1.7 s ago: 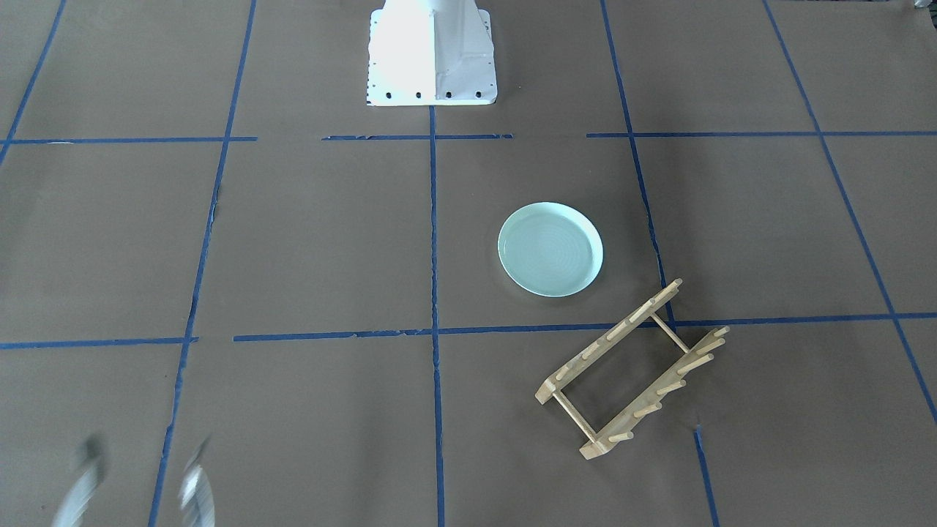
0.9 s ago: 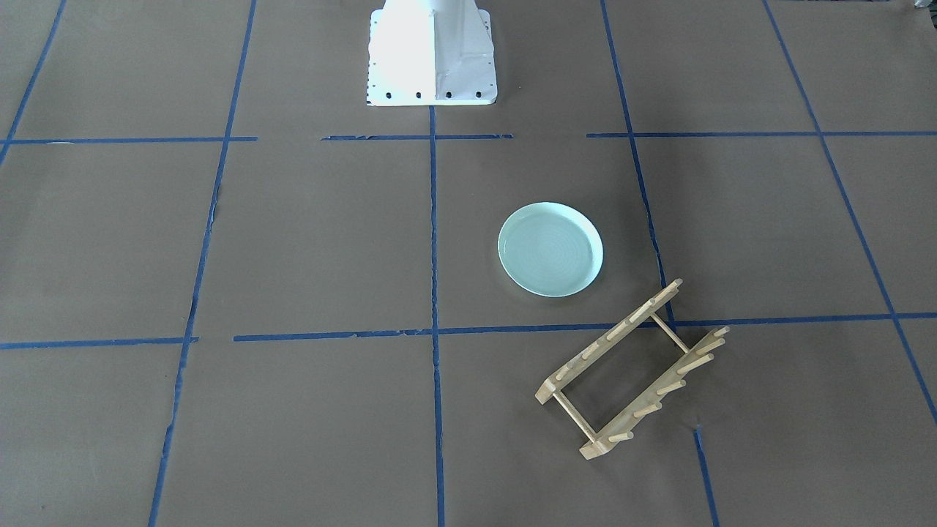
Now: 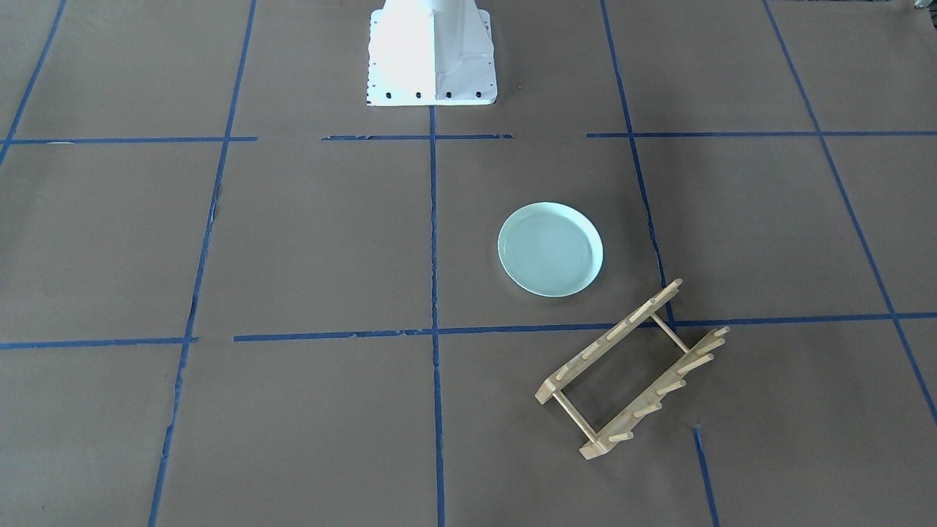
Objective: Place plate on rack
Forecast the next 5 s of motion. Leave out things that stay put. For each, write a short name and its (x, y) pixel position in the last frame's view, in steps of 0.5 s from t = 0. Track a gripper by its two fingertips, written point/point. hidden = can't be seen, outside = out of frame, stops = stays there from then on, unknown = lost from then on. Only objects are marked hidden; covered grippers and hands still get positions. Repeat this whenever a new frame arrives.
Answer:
light blue plate: (550, 249) (550, 249) (550, 249) (550, 249) (550, 249) (550, 249) (551, 249) (552, 249) (557, 250) (570, 257) (597, 271)
robot's left gripper: outside outside/(900, 177) (752, 204)/(700, 203) (597, 211)/(547, 221) (539, 234)/(491, 243) (525, 250)/(482, 257) (518, 257)/(489, 261) (507, 259)/(501, 260) (504, 258)/(503, 258) (526, 241)/(524, 241) (568, 257)/(566, 257)

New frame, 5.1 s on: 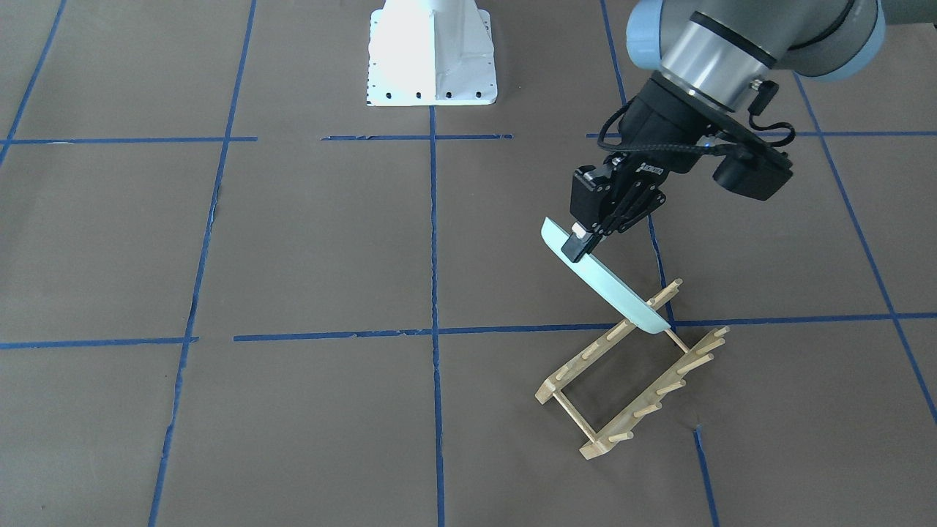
light blue plate: (605, 275) (642, 331) (669, 372) (666, 380) (652, 381) (635, 382) (618, 382) (613, 387) stops
robot's left gripper: (589, 267)/(588, 267) (646, 320)/(646, 319) (662, 344)/(662, 344) (660, 351)/(659, 350) (635, 354)/(634, 353) (613, 359)/(612, 359) (602, 361)/(602, 360) (610, 365)/(600, 361) (675, 354)/(641, 350) (836, 291)/(776, 289) outside

